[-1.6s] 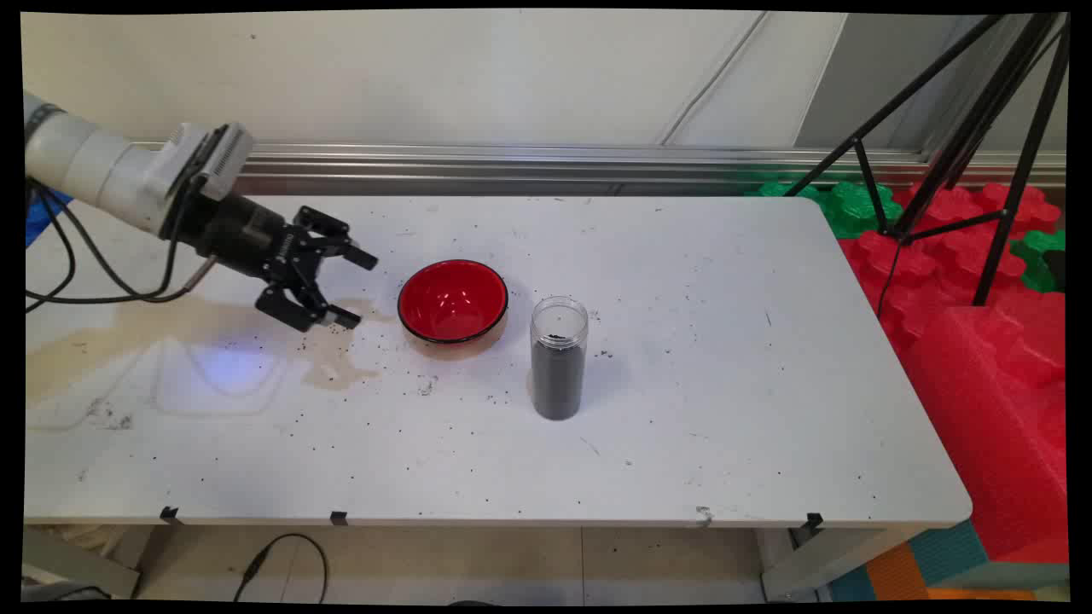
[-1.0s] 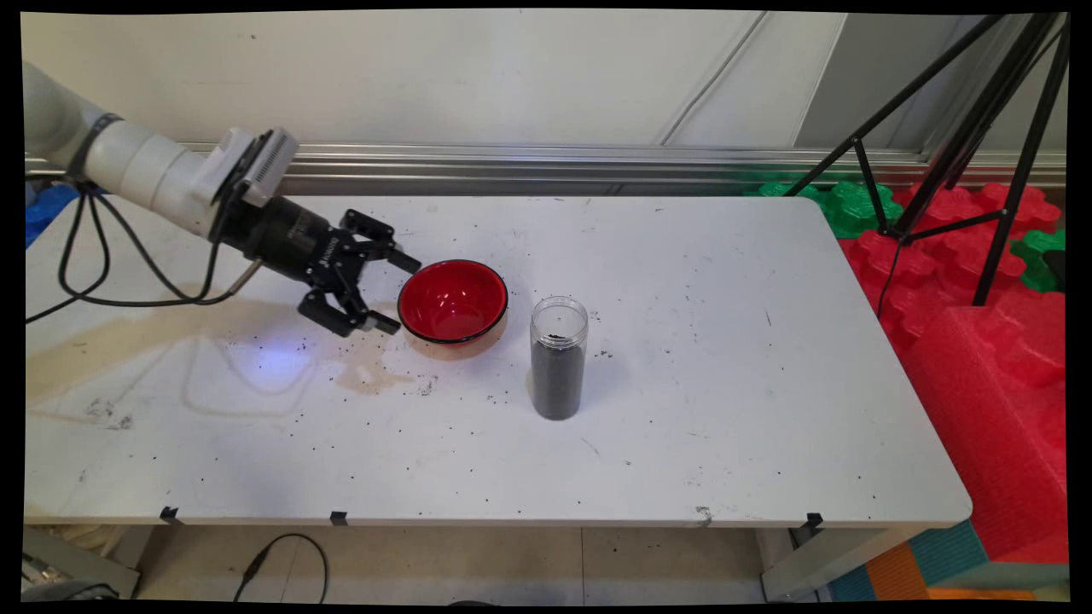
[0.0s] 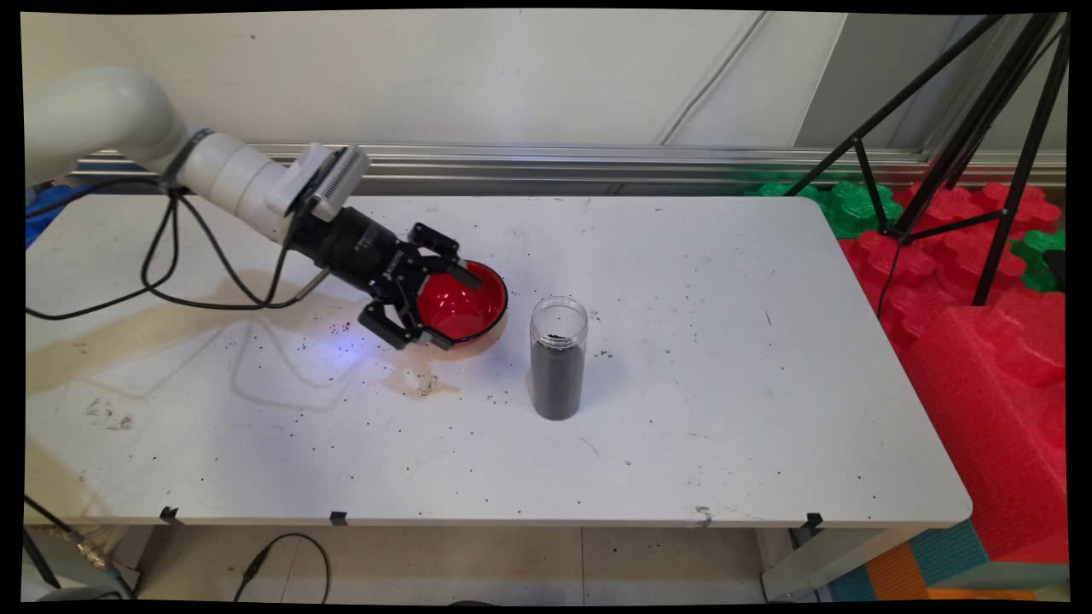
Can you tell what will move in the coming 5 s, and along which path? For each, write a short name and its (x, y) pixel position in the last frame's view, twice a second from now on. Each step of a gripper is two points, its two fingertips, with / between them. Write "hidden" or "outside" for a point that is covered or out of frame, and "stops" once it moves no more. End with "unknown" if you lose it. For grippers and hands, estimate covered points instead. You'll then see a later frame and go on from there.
black robot gripper: (478, 285)/(449, 345) (501, 292)/(470, 350) (524, 299)/(491, 355) (544, 307)/(509, 360) (559, 316)/(521, 367) (569, 326)/(530, 376) (571, 336)/(532, 388) (570, 344)/(533, 397) (572, 348)/(541, 399) (575, 342)/(557, 393) (576, 333)/(561, 384)

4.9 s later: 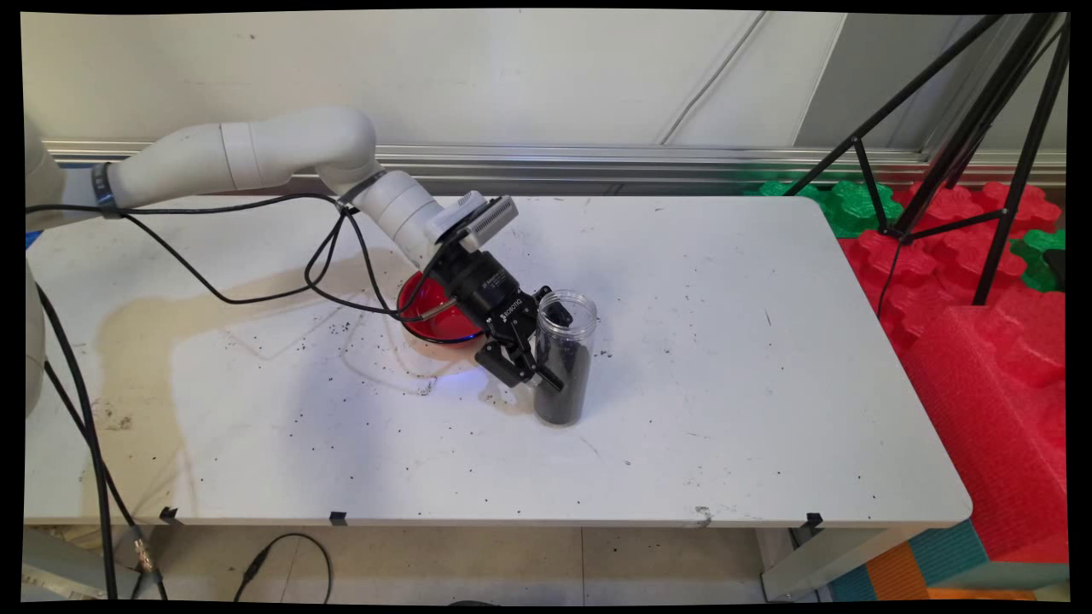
clear jar of dark grains: (565, 358) (562, 334) (560, 310) (553, 266) (545, 218) (524, 179) (496, 157) (473, 157) (459, 161) (450, 167) (445, 174)
black robot gripper: (577, 336)/(561, 387) (574, 314)/(562, 364) (572, 291)/(563, 341) (565, 248)/(559, 296) (557, 202)/(555, 247) (536, 166)/(536, 206) (508, 149)/(508, 185) (485, 149)/(485, 184) (472, 152)/(471, 187) (465, 157)/(462, 193) (460, 163)/(456, 200)

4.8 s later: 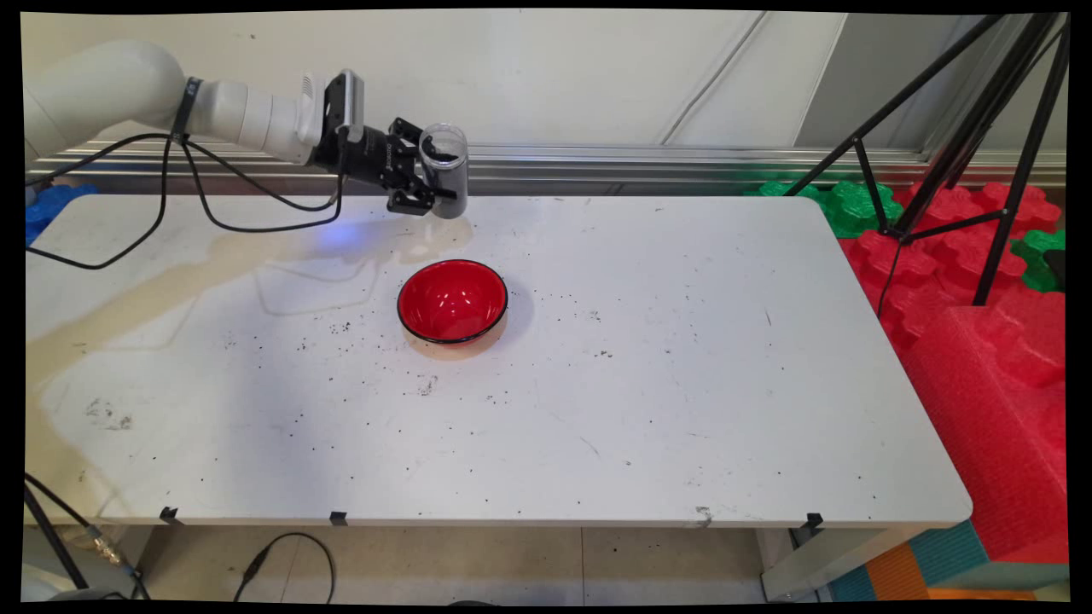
clear jar of dark grains: (445, 171) (444, 180) (443, 190) (442, 200) (443, 208) (445, 212) (447, 210) (448, 204) (449, 196) (450, 189) (450, 182)
black robot gripper: (461, 160)/(457, 196) (459, 167)/(454, 205) (458, 174)/(451, 214) (458, 182)/(449, 222) (463, 188)/(451, 222) (466, 193)/(453, 217) (469, 191)/(454, 209) (471, 185)/(455, 201) (471, 180)/(456, 193) (471, 174)/(458, 186) (471, 169)/(459, 179)

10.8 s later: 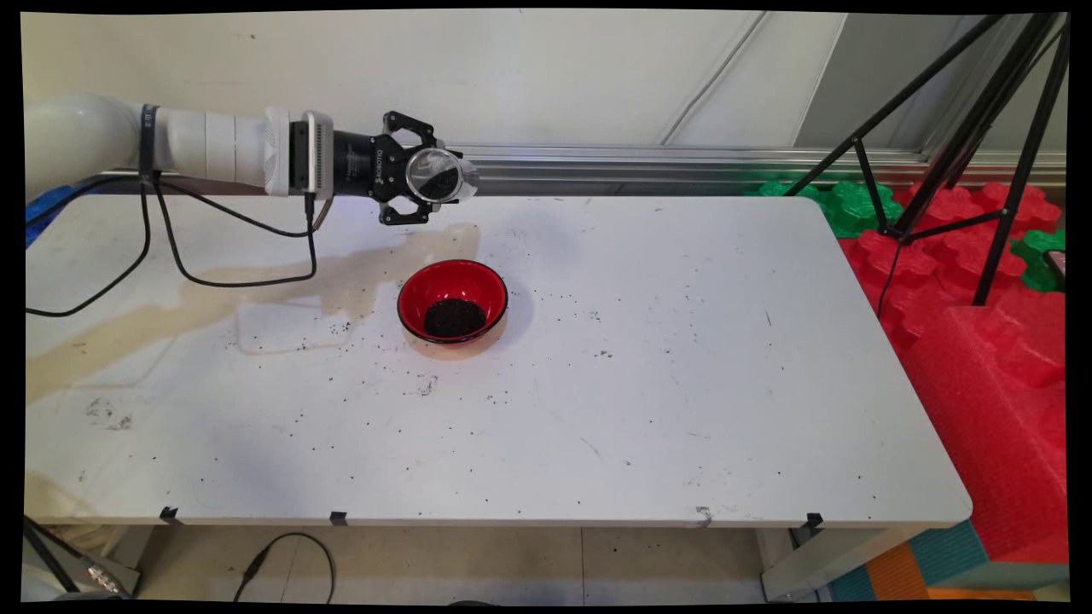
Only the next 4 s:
clear jar of dark grains: (442, 176) (442, 169) (445, 169) (458, 179) (480, 210) (505, 248) (529, 285) (535, 315) (539, 333)
black robot gripper: (459, 153)/(454, 198) (456, 155)/(459, 198) (456, 158)/(465, 201) (468, 167)/(476, 210) (492, 200)/(496, 242) (519, 239)/(518, 281) (546, 278)/(541, 319) (550, 305)/(544, 346) (553, 321)/(546, 362)

